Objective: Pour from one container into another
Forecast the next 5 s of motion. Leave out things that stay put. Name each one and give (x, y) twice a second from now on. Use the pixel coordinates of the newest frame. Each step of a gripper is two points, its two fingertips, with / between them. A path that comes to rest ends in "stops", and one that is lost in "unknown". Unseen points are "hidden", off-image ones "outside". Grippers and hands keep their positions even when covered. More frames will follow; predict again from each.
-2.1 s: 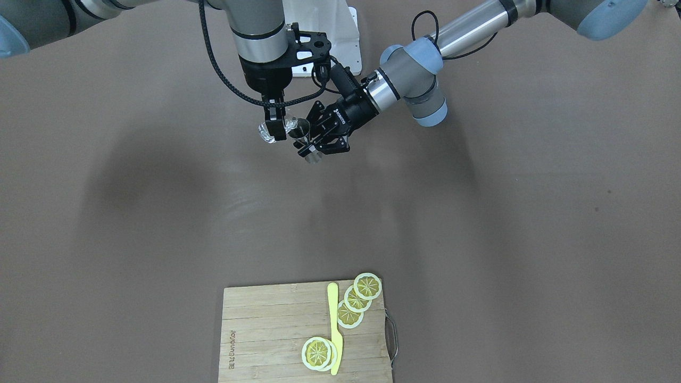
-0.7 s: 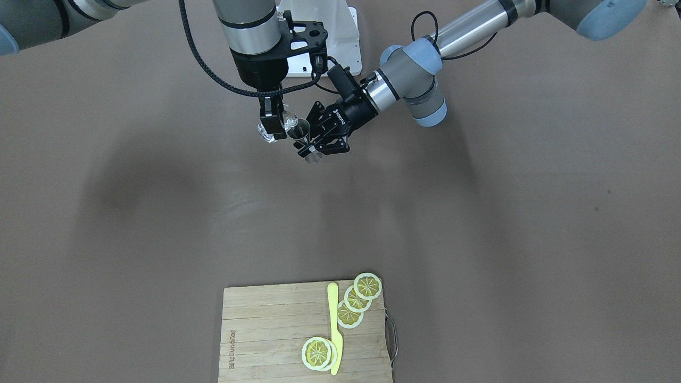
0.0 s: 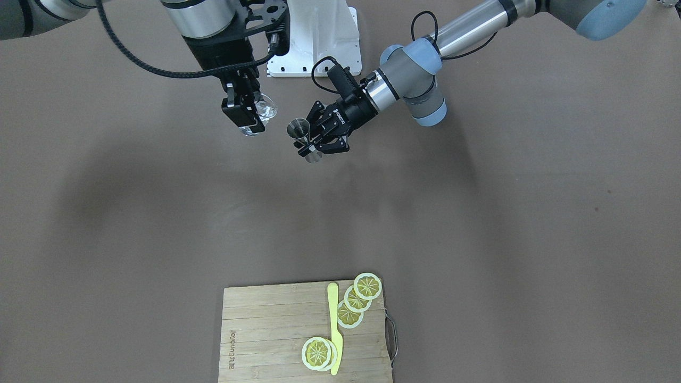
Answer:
small clear glass cup: (259, 115) (192, 126) (125, 138) (80, 152) (57, 168) (34, 184) (27, 197) (41, 205) (60, 211) (85, 214) (90, 218)
steel jigger: (305, 139) (319, 151) (332, 163) (358, 173) (397, 180) (436, 187) (464, 193) (477, 198) (475, 198) (461, 193) (482, 188)
robot's left gripper: (300, 154)/(296, 147) (304, 159)/(300, 152) (320, 175)/(315, 169) (350, 196)/(344, 190) (388, 209)/(380, 204) (434, 212)/(425, 207) (477, 209)/(467, 206) (490, 214)/(479, 212) (477, 216)/(468, 214) (461, 210)/(453, 208) (470, 210)/(461, 207)
robot's right gripper: (260, 112)/(259, 133) (202, 118)/(196, 141) (138, 134)/(126, 156) (83, 142)/(67, 162) (54, 156)/(34, 176) (43, 176)/(21, 196) (37, 192)/(13, 212) (45, 199)/(22, 219) (79, 207)/(58, 226) (101, 211)/(81, 229) (108, 214)/(88, 231)

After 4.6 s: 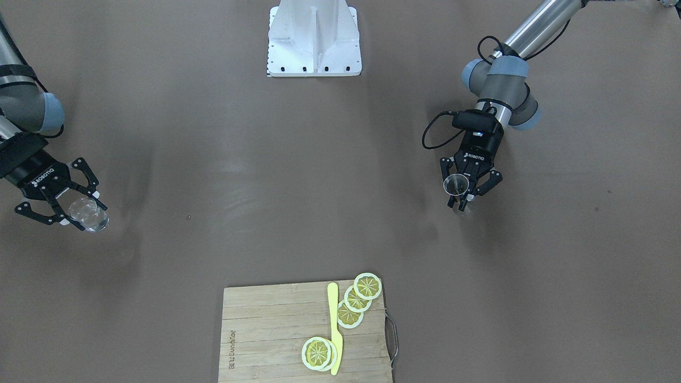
small clear glass cup: (88, 215) (90, 219) (92, 223) (95, 224) (99, 219) (104, 213) (108, 208) (111, 204) (114, 200) stops
steel jigger: (459, 193) (485, 187) (512, 182) (532, 179) (529, 183) (526, 187) (523, 191) (523, 191) (522, 191) (519, 193) (516, 195)
robot's left gripper: (461, 210)/(452, 207) (476, 210)/(466, 208) (521, 197)/(511, 196) (534, 193)/(525, 193) (524, 197)/(515, 196) (524, 205)/(515, 205) (524, 207)/(515, 207) (523, 208)/(513, 207) stops
robot's right gripper: (103, 211)/(83, 229) (108, 214)/(88, 231) (109, 222)/(90, 239) (109, 225)/(90, 241) (114, 216)/(96, 232) (116, 206)/(100, 223) (119, 202)/(104, 219) (123, 196)/(110, 213) stops

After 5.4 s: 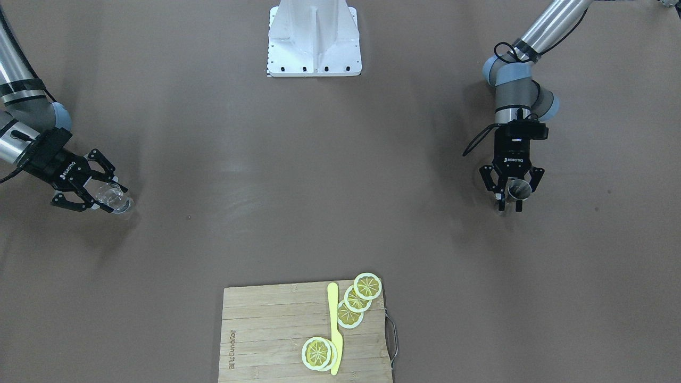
robot's left gripper: (518, 211)/(503, 210) (521, 211)/(500, 210) (528, 208)/(495, 207) (536, 205)/(497, 203) (552, 190)/(512, 188) (549, 185)/(508, 181) (540, 180)/(497, 173) (535, 184)/(489, 173) (543, 200)/(496, 189) (600, 202)/(554, 192) (642, 176)/(599, 171)
robot's right gripper: (124, 193)/(112, 210) (124, 193)/(111, 211) (125, 194)/(112, 212) (125, 195)/(112, 212) (125, 194)/(111, 213) (125, 193)/(111, 213) (124, 193)/(109, 212) (119, 192)/(103, 212) (114, 185)/(97, 207) (81, 188)/(54, 214) (30, 197)/outside

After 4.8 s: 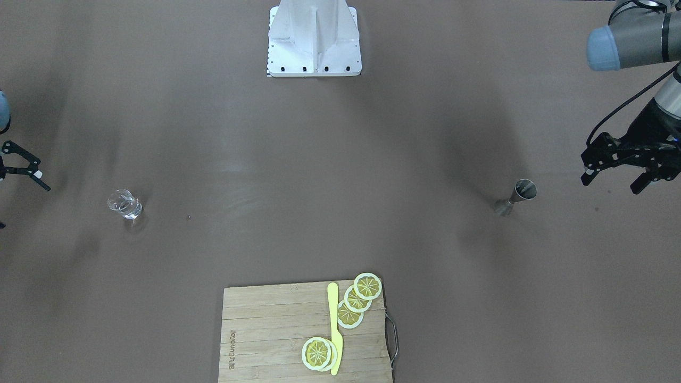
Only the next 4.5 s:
robot's left gripper: (633, 188)/(588, 181) (660, 150)/(623, 150) outside/(676, 139) outside outside outside outside/(678, 140) outside/(674, 139) outside/(675, 144) outside/(675, 146)
robot's right gripper: (46, 192)/(4, 225) outside outside outside outside outside outside outside stops

